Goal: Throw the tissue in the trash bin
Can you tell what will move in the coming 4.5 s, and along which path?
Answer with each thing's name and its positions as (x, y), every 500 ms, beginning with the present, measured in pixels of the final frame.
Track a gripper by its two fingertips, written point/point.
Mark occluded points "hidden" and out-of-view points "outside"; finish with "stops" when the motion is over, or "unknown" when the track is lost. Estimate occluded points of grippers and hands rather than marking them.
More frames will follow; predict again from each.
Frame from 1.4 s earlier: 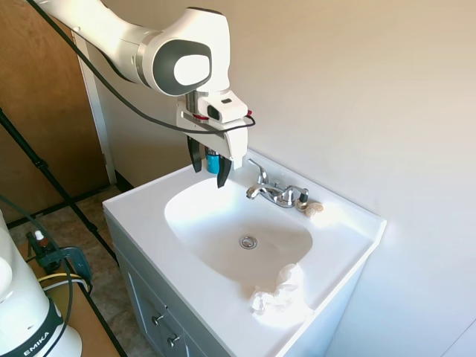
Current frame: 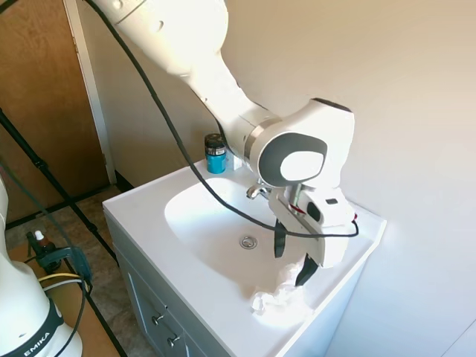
crumpled white tissue: (282, 298) (282, 298) (281, 297) (279, 293) (273, 275) (255, 226) (213, 174) (178, 162) (154, 159) (150, 165)
robot gripper with black fingers: (278, 257)/(297, 286) (280, 270)/(298, 301) (280, 271)/(293, 296) (281, 268)/(287, 280) (280, 248)/(282, 254) (260, 198)/(262, 201) (215, 151)/(217, 153) (178, 143)/(180, 145) (154, 142)/(157, 144) (152, 149)/(154, 151)

